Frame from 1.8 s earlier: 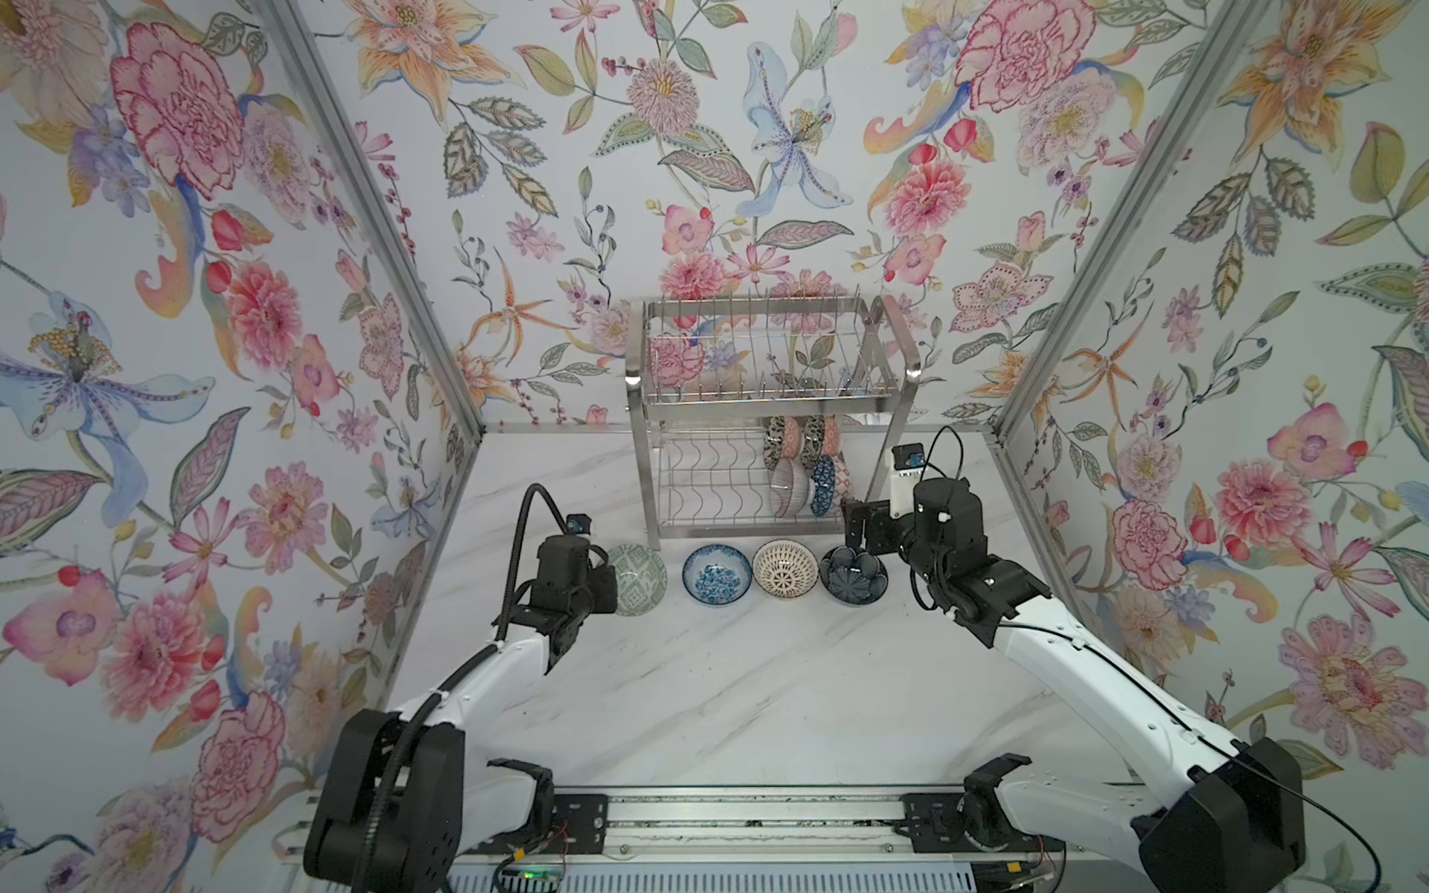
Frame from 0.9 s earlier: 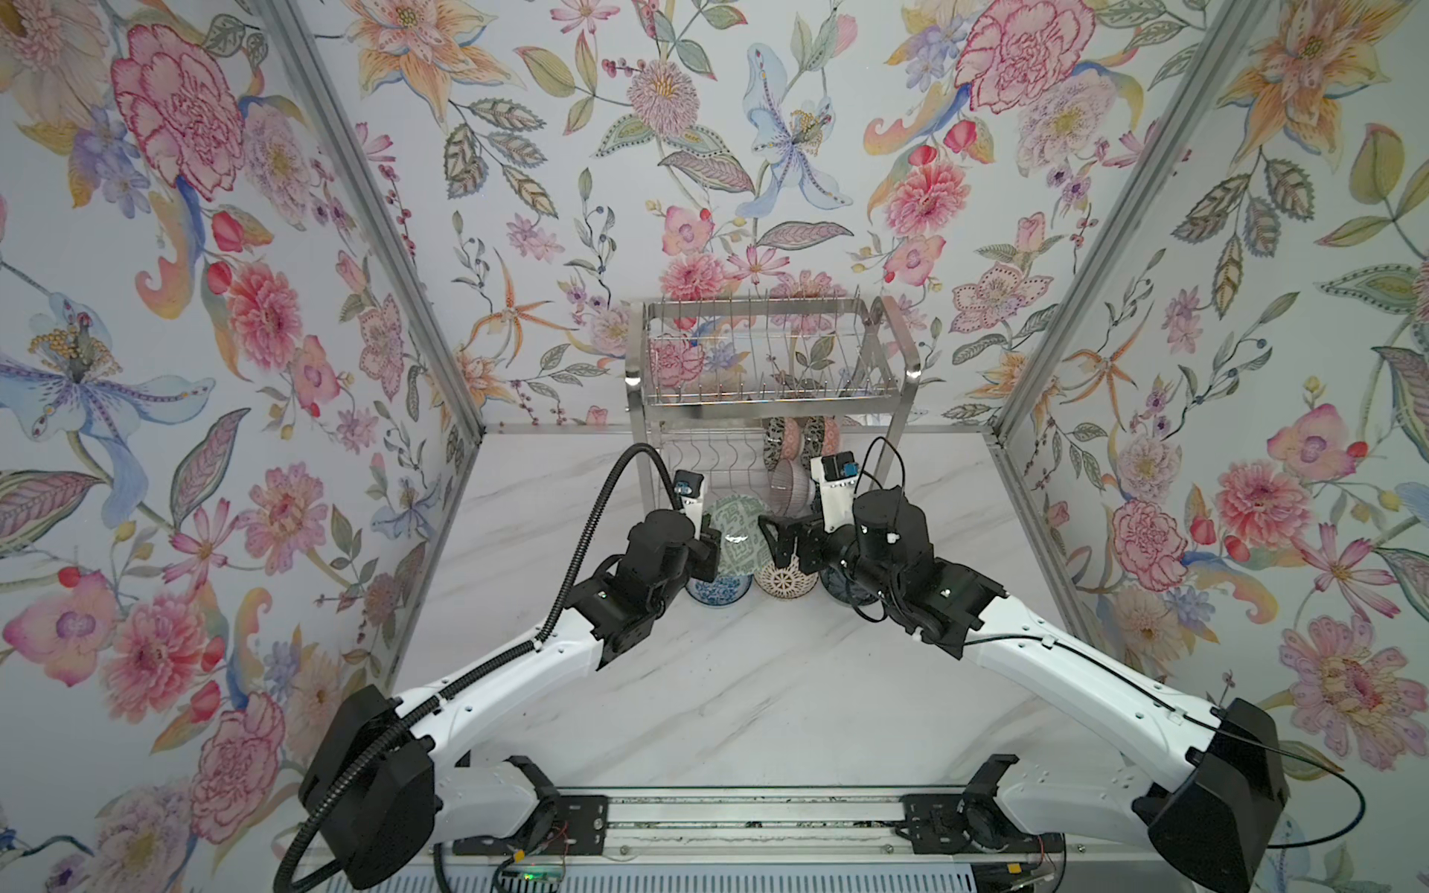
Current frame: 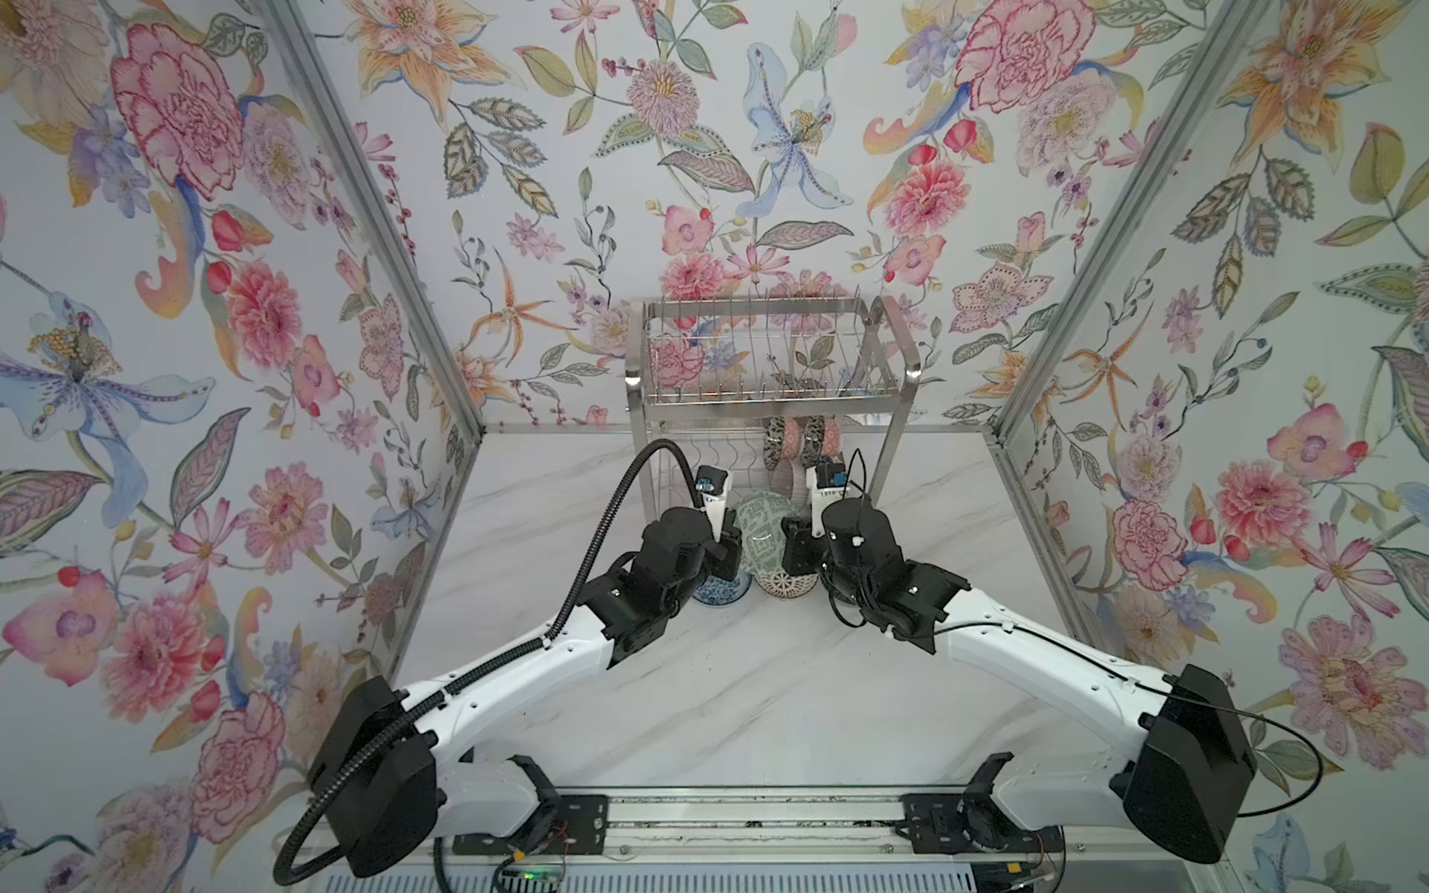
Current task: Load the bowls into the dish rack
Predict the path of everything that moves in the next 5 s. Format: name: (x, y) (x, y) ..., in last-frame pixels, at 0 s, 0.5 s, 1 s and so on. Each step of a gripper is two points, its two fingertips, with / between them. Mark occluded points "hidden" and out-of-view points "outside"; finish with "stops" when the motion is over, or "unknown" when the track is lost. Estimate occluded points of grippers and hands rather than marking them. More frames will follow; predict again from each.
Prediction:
pale green patterned bowl: (761, 531) (750, 503) (739, 476) (739, 453) hidden hidden hidden hidden (744, 440) stops
robot's left gripper: (730, 513)/(737, 515) (599, 466)/(664, 486) (584, 502)/(645, 522) stops
robot's right gripper: (785, 522)/(788, 522) (783, 491)/(787, 491) (772, 462)/(775, 460) (746, 435)/(748, 433) (756, 413)/(758, 411) (758, 415)/(761, 413) (759, 416)/(761, 415) (742, 427)/(750, 419) (726, 444)/(755, 414) (720, 490)/(757, 456) (749, 507)/(807, 477)

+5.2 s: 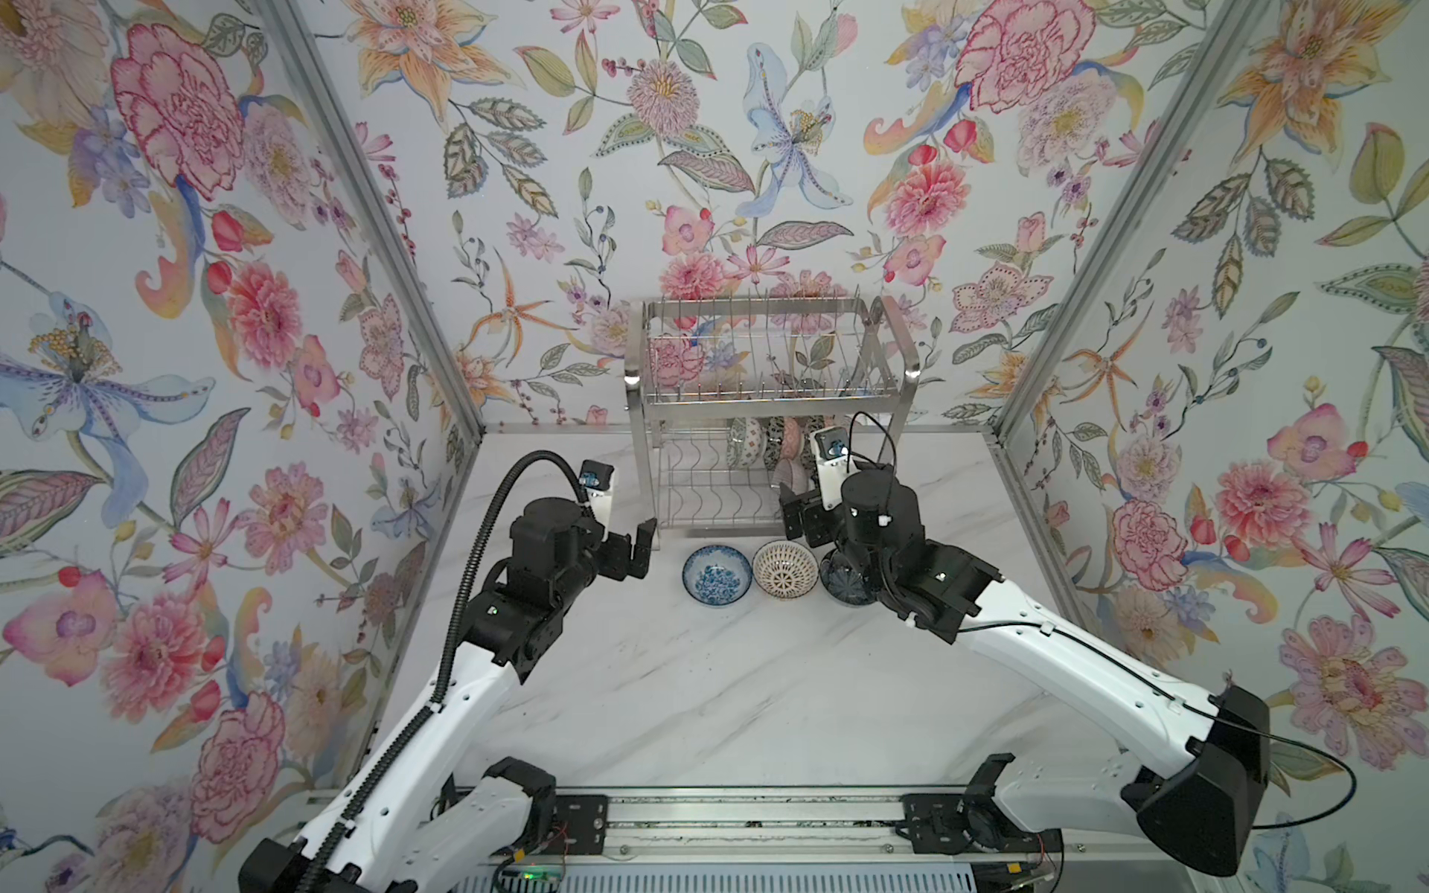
blue and white floral bowl: (717, 574) (717, 574) (717, 574) (717, 574) (717, 574) (711, 580) (701, 588) (714, 578) (733, 564) (755, 556) (759, 554)
robot's left gripper: (594, 506)/(656, 523) (628, 552)/(686, 566) (647, 577)/(701, 589) (658, 586)/(707, 597) (676, 580)/(712, 588) (680, 580)/(694, 583) (671, 575)/(675, 575) (671, 559)/(674, 559) (701, 547)/(704, 549) (721, 539)/(724, 541) (725, 536)/(729, 537)
robot's right gripper: (781, 487)/(845, 466) (802, 469)/(865, 453) (815, 485)/(879, 469) (842, 487)/(908, 475) (843, 490)/(909, 478) (841, 492)/(906, 480) (842, 496)/(907, 483) (833, 504)/(897, 490) (785, 537)/(845, 516) (773, 551)/(822, 542) (772, 555)/(786, 553)

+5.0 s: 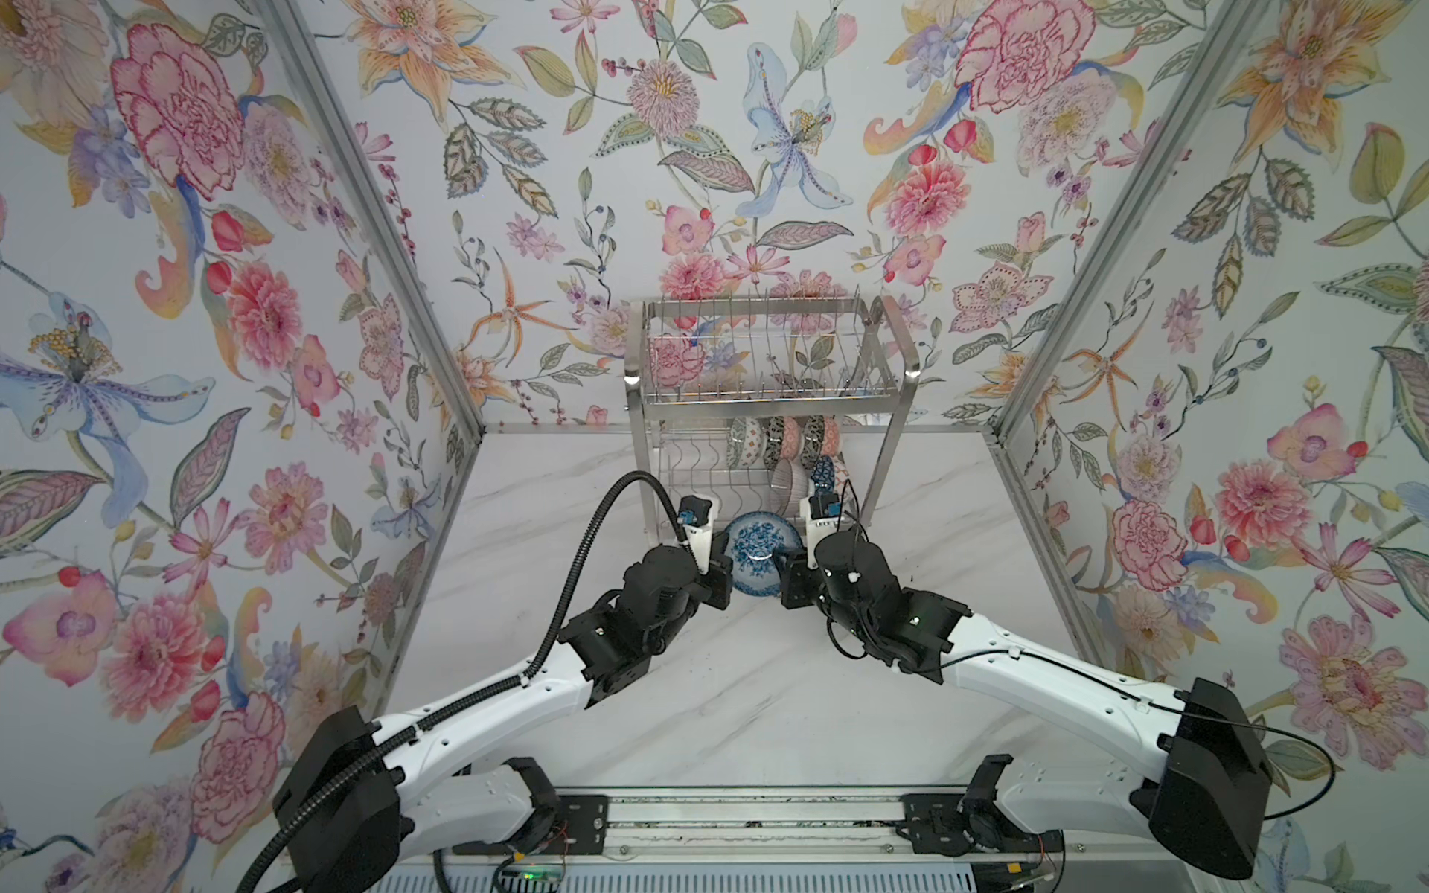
blue and white floral bowl: (759, 554) (753, 563) (738, 524) hidden hidden hidden hidden hidden hidden hidden (750, 487)
robot's left gripper: (725, 536)/(729, 537) (689, 529)/(729, 543) (583, 502)/(647, 523) (572, 516)/(632, 536) (559, 509)/(621, 527) (558, 510)/(619, 528) (556, 510)/(618, 527) (557, 510)/(619, 528) (557, 509)/(618, 527) (560, 512)/(621, 530) (591, 517)/(651, 539)
robot's right gripper: (772, 555)/(786, 553) (776, 552)/(781, 551) (768, 507)/(773, 505) (763, 476)/(768, 474) (762, 469)/(765, 467) (769, 464)/(772, 461) (768, 462)/(771, 459) (762, 465)/(768, 458) (752, 472)/(765, 459) (727, 492)/(768, 461) (760, 518)/(818, 489)

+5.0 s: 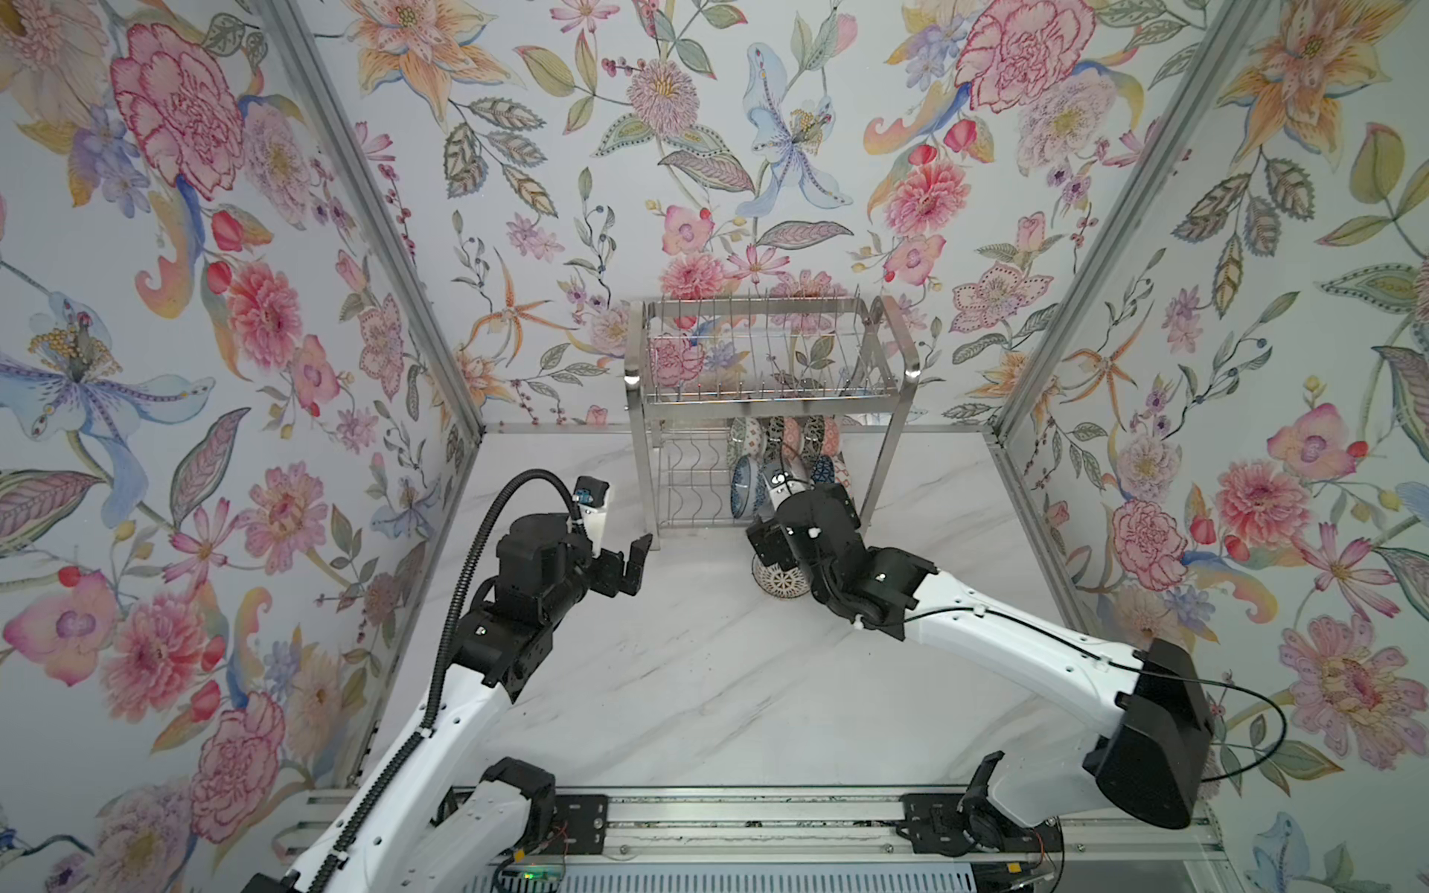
cream and brown lattice bowl: (784, 567) (784, 567) (784, 567) (784, 567) (784, 567) (784, 567) (782, 569) (757, 577) (748, 569) (742, 558) (740, 550)
robot's left gripper: (591, 517)/(651, 539) (663, 547)/(720, 571) (703, 574)/(756, 596) (726, 567)/(776, 587) (728, 562)/(776, 578) (750, 552)/(781, 563) (750, 554)/(761, 558) (736, 557)/(739, 558) (696, 539)/(700, 540) (705, 539)/(709, 540) (710, 543)/(714, 544)
robot's right gripper: (760, 518)/(818, 489) (804, 496)/(872, 478) (826, 502)/(893, 488) (826, 505)/(893, 492) (824, 507)/(890, 495) (822, 509)/(887, 496) (823, 509)/(888, 497) (826, 509)/(891, 498) (793, 519)/(853, 503) (745, 553)/(794, 544) (763, 549)/(768, 549)

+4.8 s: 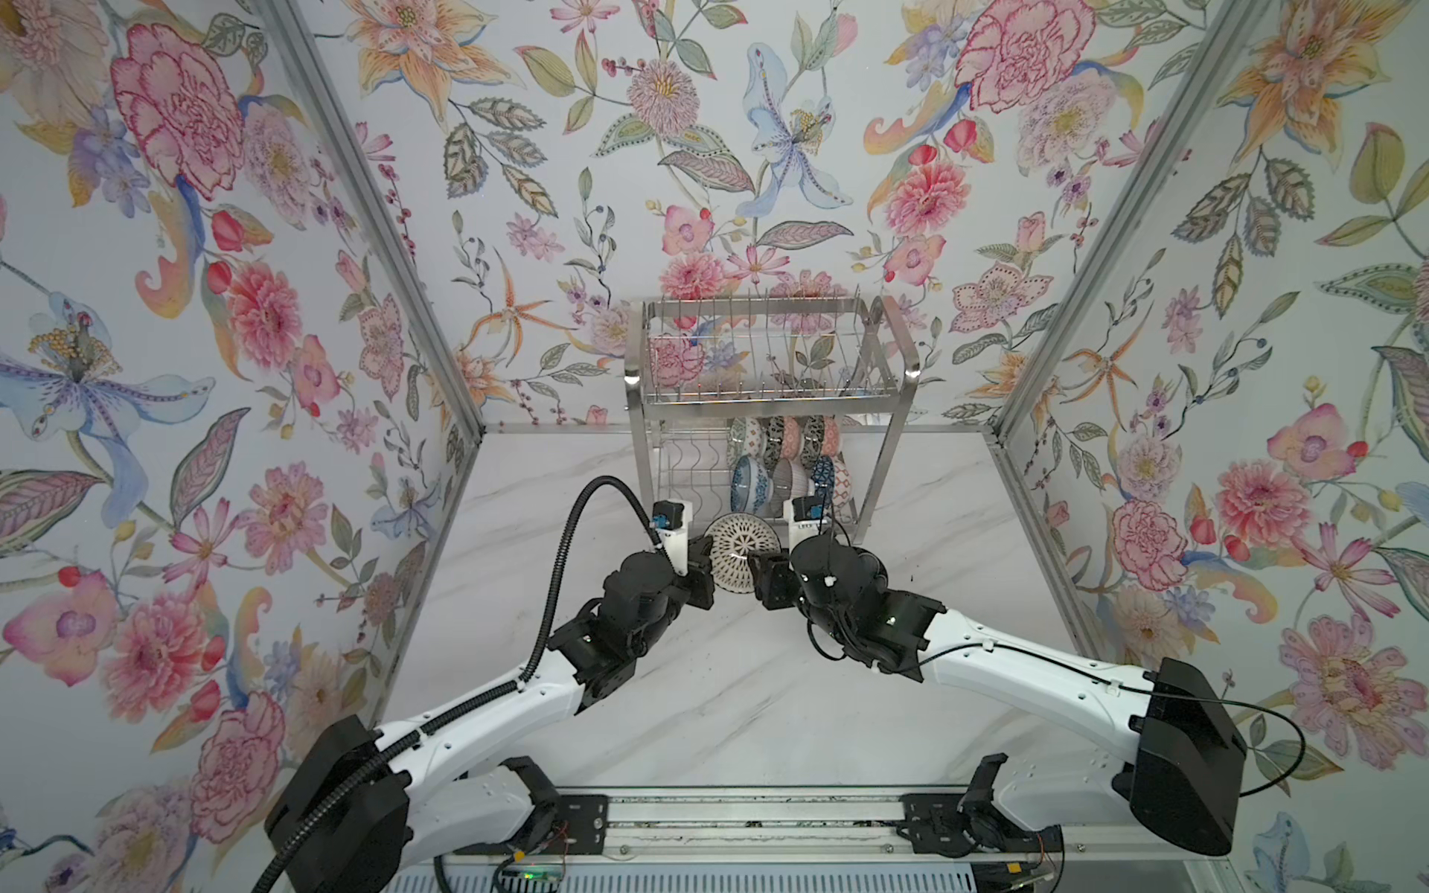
cream and brown lattice bowl: (739, 551) (741, 547) (742, 542) (740, 529) (720, 486) (712, 459) (712, 445) hidden hidden (712, 442) (712, 442)
robot's left gripper: (708, 540)/(713, 540) (692, 541)/(728, 551) (614, 529)/(677, 543) (579, 524)/(640, 536) (589, 510)/(647, 531) (577, 502)/(637, 522) stops
robot's right gripper: (749, 556)/(780, 553) (768, 554)/(773, 554) (794, 551)/(800, 550) (769, 514)/(775, 513) (745, 476)/(750, 474) (731, 436)/(735, 433) (721, 426)/(725, 424) (728, 414)/(732, 412) (722, 418)/(726, 416) (722, 420)/(725, 418) (711, 426)/(721, 419)

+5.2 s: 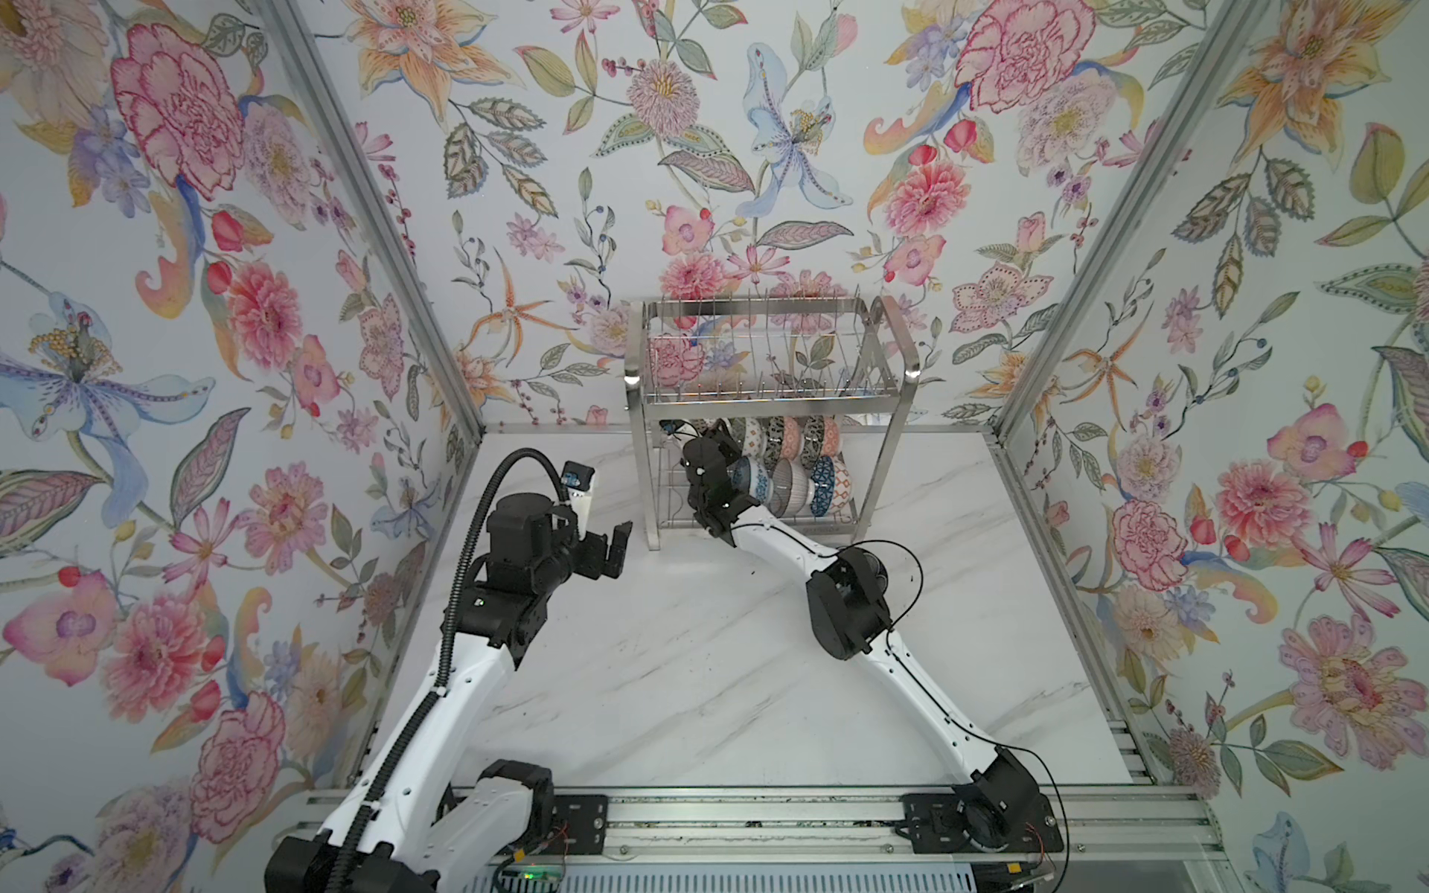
robot's left gripper: (571, 507)/(629, 526) (569, 506)/(628, 525) (571, 507)/(630, 527) (571, 507)/(630, 527) (574, 510)/(634, 530) (639, 516)/(695, 541) (702, 539)/(754, 565) (751, 562)/(798, 590) (779, 556)/(827, 578) (803, 555)/(845, 573) (822, 562)/(846, 572)
robot's right gripper: (708, 429)/(721, 420) (698, 450)/(725, 427) (688, 434)/(725, 405) (702, 470)/(738, 436) (713, 498)/(756, 459) (783, 511)/(838, 478) (843, 509)/(904, 486) (853, 516)/(913, 496) stops

